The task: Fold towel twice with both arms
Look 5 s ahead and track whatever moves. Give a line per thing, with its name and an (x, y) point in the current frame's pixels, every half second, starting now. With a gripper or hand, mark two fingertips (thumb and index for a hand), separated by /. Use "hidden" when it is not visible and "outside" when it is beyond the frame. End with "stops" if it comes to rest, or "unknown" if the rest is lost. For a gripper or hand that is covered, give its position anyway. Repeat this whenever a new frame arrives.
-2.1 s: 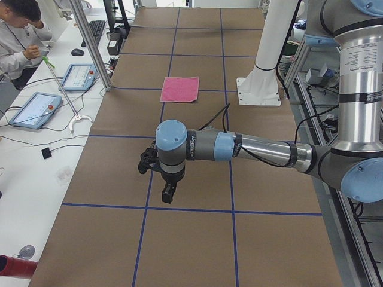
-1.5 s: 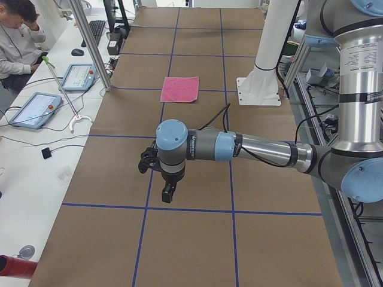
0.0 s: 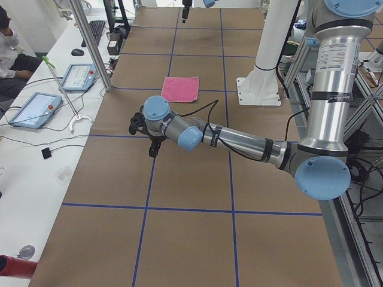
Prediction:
robot's left gripper: (156, 155)/(162, 137) (165, 131)/(165, 115) (177, 114)/(173, 100) (189, 102)/(183, 89) (195, 97)/(189, 86) (195, 97)/(191, 90) (195, 100)/(192, 94) (195, 102)/(192, 97) (195, 101)/(194, 99) stops
robot's right gripper: (185, 23)/(187, 19) (185, 33)/(189, 31) (184, 45)/(190, 43) (184, 55)/(192, 55) (189, 65)/(197, 63) (191, 66)/(198, 65) (191, 66)/(199, 65) (191, 66)/(199, 65) (191, 66)/(199, 65) (196, 70)/(204, 67) (201, 77)/(207, 74)

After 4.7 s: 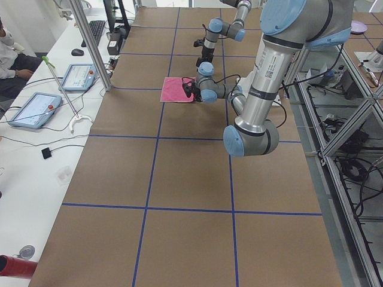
robot's left gripper: (195, 100)/(195, 100) (195, 100)/(195, 100) (195, 100)/(195, 100) (195, 100)/(195, 100) (195, 100)/(195, 100) (195, 99)/(195, 99) (197, 95)/(197, 95) (200, 92)/(200, 92) (198, 95)/(198, 95) (191, 92)/(191, 92) (185, 91)/(185, 91)
robot's right gripper: (199, 73)/(206, 70) (200, 78)/(206, 75) (199, 79)/(204, 76) (198, 79)/(202, 77) (198, 79)/(200, 78) (199, 78)/(199, 78) (199, 75)/(199, 75) (204, 71)/(204, 71) (200, 72)/(200, 72) (193, 71)/(193, 71) (191, 70)/(191, 70)

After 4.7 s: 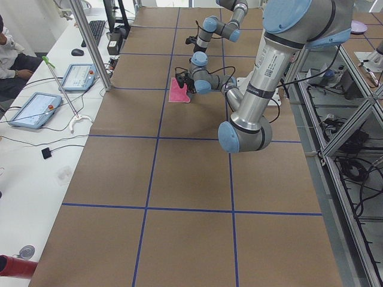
robot's left gripper: (188, 91)/(188, 91) (183, 92)/(183, 92) (180, 92)/(180, 92) (177, 94)/(177, 94) (176, 95)/(176, 95) (175, 95)/(175, 95) (173, 95)/(173, 95) (171, 96)/(171, 96) (168, 100)/(165, 93) (168, 98)/(163, 86) (174, 96)/(169, 84)
robot's right gripper: (192, 70)/(192, 70) (190, 70)/(190, 70) (187, 70)/(187, 70) (185, 70)/(185, 70) (183, 69)/(183, 69) (180, 72)/(180, 72) (179, 72)/(179, 72) (179, 72)/(179, 72) (171, 72)/(172, 71) (164, 68)/(171, 65) (164, 59)/(170, 55)

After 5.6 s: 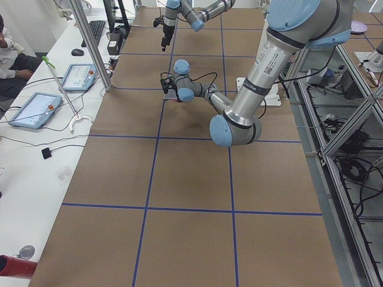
pink and grey towel: (174, 88) (174, 88) (174, 88) (174, 88) (174, 89) (174, 90) (174, 91) (174, 96) (174, 100) (175, 100) (177, 97)
robot's left gripper: (179, 101)/(174, 89) (183, 101)/(179, 91) (183, 101)/(180, 94) (183, 103)/(180, 95) (183, 102)/(181, 97) (182, 100)/(182, 98) (182, 99)/(182, 99) (182, 103)/(182, 103) (181, 108)/(181, 108) (181, 102)/(181, 102) (181, 93)/(181, 93)

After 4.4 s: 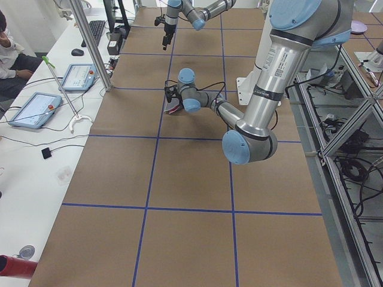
pink and grey towel: (175, 101) (177, 98) (179, 95) (180, 92) (179, 90) stops
hand on the right: (4, 36)/(1, 33) (4, 37)/(1, 34) (4, 37)/(1, 34) (3, 38)/(1, 35) (3, 38)/(1, 35) (3, 38)/(1, 35) (3, 38)/(1, 35) (4, 38)/(2, 35) (11, 41)/(11, 41) (17, 44)/(20, 47) (16, 43)/(19, 46)
robot's left gripper: (181, 104)/(181, 104) (181, 94)/(181, 94) (183, 87)/(183, 87) (185, 80)/(185, 80) (183, 79)/(183, 79) (182, 77)/(181, 77) (181, 76)/(181, 76) (182, 79)/(180, 71) (178, 80)/(176, 69) (174, 80)/(176, 70) (165, 98)/(170, 89)
robot's right gripper: (165, 51)/(170, 45) (166, 51)/(170, 45) (166, 51)/(170, 45) (166, 51)/(170, 45) (166, 51)/(170, 45) (166, 51)/(170, 45) (166, 51)/(170, 45) (166, 51)/(170, 45) (165, 46)/(169, 41) (170, 33)/(172, 26) (178, 15)/(177, 8)

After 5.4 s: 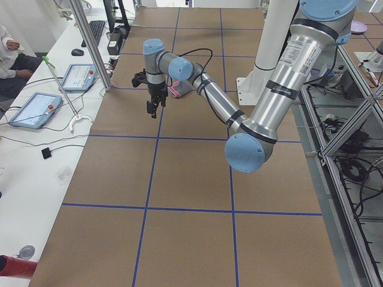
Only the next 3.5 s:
hand on the right: (16, 43)/(19, 46) (11, 39)/(12, 40) (6, 36)/(4, 35) (3, 34)/(1, 32) stops
robot's left gripper: (155, 118)/(163, 107) (151, 155)/(162, 140) (165, 193)/(172, 174) (178, 203)/(184, 182) (180, 202)/(185, 181) (177, 201)/(182, 180) (176, 199)/(182, 178) (175, 197)/(181, 176)
robot's right gripper: (187, 5)/outside (198, 1)/outside stops

